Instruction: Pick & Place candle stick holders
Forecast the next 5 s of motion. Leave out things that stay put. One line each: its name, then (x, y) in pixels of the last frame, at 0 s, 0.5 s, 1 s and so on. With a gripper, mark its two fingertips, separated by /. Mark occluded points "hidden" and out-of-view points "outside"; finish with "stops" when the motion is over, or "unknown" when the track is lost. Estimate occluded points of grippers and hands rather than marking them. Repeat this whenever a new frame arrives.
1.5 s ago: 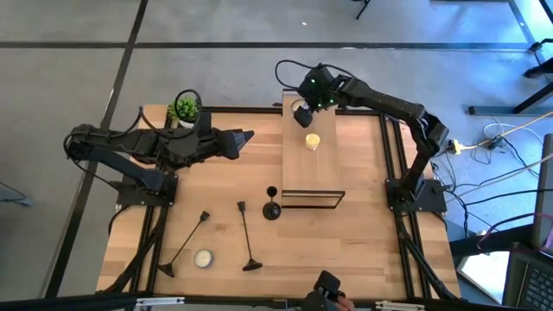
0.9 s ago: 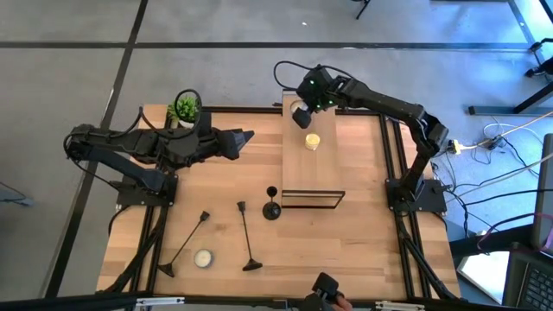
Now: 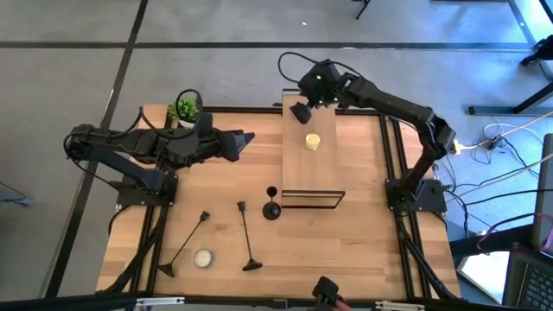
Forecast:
robot's left gripper: (244, 131)/(255, 134) (245, 133)/(256, 138) (246, 134)/(257, 140) (248, 137)/(260, 143) (248, 136)/(260, 143) (248, 136)/(259, 142) (247, 135)/(259, 141) (251, 151)/(261, 159) (240, 199)/(245, 211) (220, 236)/(231, 249) (189, 233)/(209, 240)
robot's right gripper: (290, 108)/(300, 95) (309, 125)/(310, 120) (308, 123)/(308, 123) (302, 119)/(302, 119) (303, 118)/(303, 118) (301, 113)/(301, 112) (302, 113)/(302, 113) (311, 118)/(311, 118) (324, 136)/(324, 136) (339, 164)/(339, 164) (348, 170)/(348, 170)

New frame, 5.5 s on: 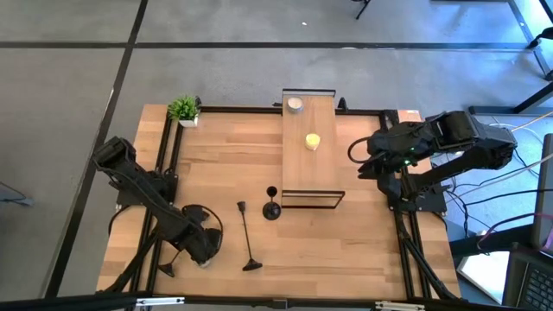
tall black candlestick holder: (183, 245) (183, 245) (185, 242) (190, 232) (206, 192) (231, 137) (266, 104) (281, 108) (284, 123) (289, 131) (293, 132)
robot's left gripper: (183, 235)/(203, 238) (184, 235)/(200, 238) (187, 236)/(196, 238) (198, 232)/(198, 233) (206, 182)/(206, 182) (228, 124)/(229, 124) (268, 89)/(268, 89) (289, 103)/(289, 104) (292, 117)/(292, 118) (298, 125)/(298, 126) (299, 123)/(299, 124)
robot's right gripper: (358, 177)/(358, 172) (358, 182)/(358, 168) (356, 182)/(357, 168) (354, 181)/(355, 168) (351, 181)/(351, 167) (340, 162)/(342, 148) (322, 137)/(327, 125) (293, 134)/(297, 121) (283, 138)/(286, 125) (283, 140)/(285, 127) (284, 140)/(285, 136)

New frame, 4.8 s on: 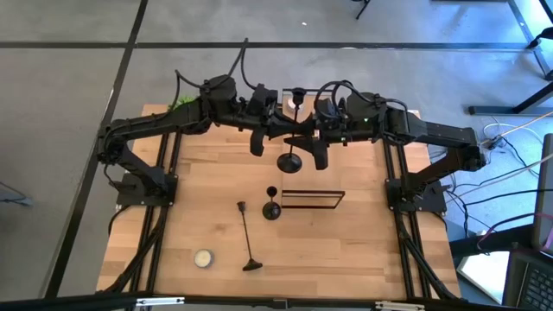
tall black candlestick holder: (293, 132) (292, 131) (291, 131) (303, 104) (318, 71) (316, 80) (329, 79) (328, 79) (328, 81) stops
robot's left gripper: (301, 127)/(301, 127) (299, 124)/(299, 125) (296, 118)/(296, 122) (268, 94)/(271, 102) (275, 115)/(277, 122) (273, 113)/(276, 120) (272, 113)/(276, 120) stops
robot's right gripper: (284, 140)/(285, 132) (285, 140)/(285, 137) (285, 139)/(285, 138) (291, 116)/(292, 115) (314, 73)/(314, 72) (314, 79)/(314, 79) (326, 78)/(326, 78) (325, 77)/(326, 77) (326, 81)/(327, 81) (324, 83)/(325, 83) (325, 88)/(325, 87)

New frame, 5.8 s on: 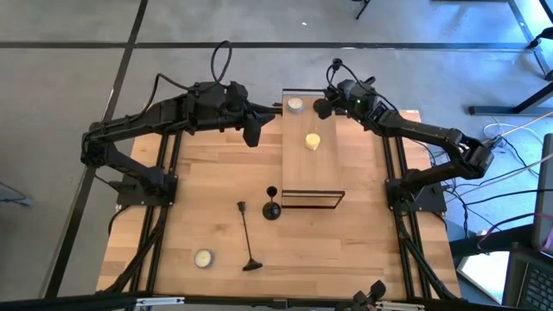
robot's left gripper: (270, 110)/(275, 116) (270, 110)/(275, 116) (271, 110)/(275, 116) (271, 112)/(276, 118) (273, 118)/(277, 124) (277, 146)/(280, 151) (284, 217)/(286, 221) (258, 276)/(261, 281) (219, 264)/(226, 269) (222, 234)/(229, 239) (207, 238)/(213, 245)
robot's right gripper: (324, 89)/(327, 87) (322, 92)/(329, 88) (324, 100)/(334, 95) (323, 121)/(330, 114) (331, 156)/(329, 151) (354, 182)/(341, 179) (380, 183)/(360, 179) (377, 185)/(358, 180) (361, 188)/(345, 182) (355, 186)/(341, 180) (353, 185)/(339, 179)

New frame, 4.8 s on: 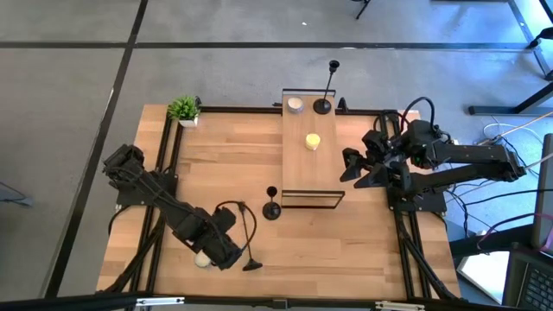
medium black candlestick holder: (248, 238) (248, 238) (248, 238) (248, 238) (248, 238) (248, 238) (246, 239) (246, 238) (235, 214) (221, 172) (213, 126)
robot's left gripper: (218, 237)/(224, 243) (207, 235)/(215, 239) (221, 235)/(230, 236) (240, 240)/(248, 240) (244, 235)/(251, 235) (244, 233)/(251, 234) (245, 237)/(249, 237) (252, 240)/(252, 241) (238, 217)/(238, 217) (223, 172)/(224, 172) (212, 126)/(213, 126)
robot's right gripper: (354, 186)/(340, 180) (352, 184)/(339, 178) (351, 184)/(338, 178) (350, 183)/(337, 177) (349, 183)/(337, 177) (349, 183)/(337, 177) (349, 182)/(337, 177) (349, 182)/(337, 176) (349, 182)/(337, 176) (347, 179)/(335, 174) (336, 155)/(329, 149)

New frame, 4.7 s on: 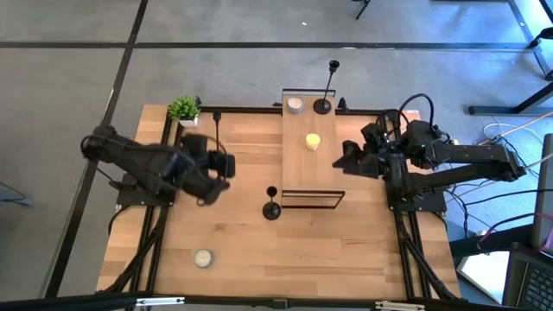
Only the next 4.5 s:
medium black candlestick holder: (218, 153) (209, 108) (232, 104) (256, 100) (275, 107) (290, 120) (294, 123) (291, 123) stops
robot's left gripper: (220, 152)/(221, 152) (212, 113)/(213, 113) (235, 87)/(236, 87) (265, 89)/(265, 90) (277, 110)/(277, 110) (293, 122)/(293, 123) (299, 123)/(299, 123) (298, 123)/(298, 123) stops
robot's right gripper: (342, 171)/(332, 165) (334, 149)/(328, 142) (332, 152)/(327, 144) (331, 153)/(327, 145) (331, 157)/(327, 147) (328, 162)/(325, 151) stops

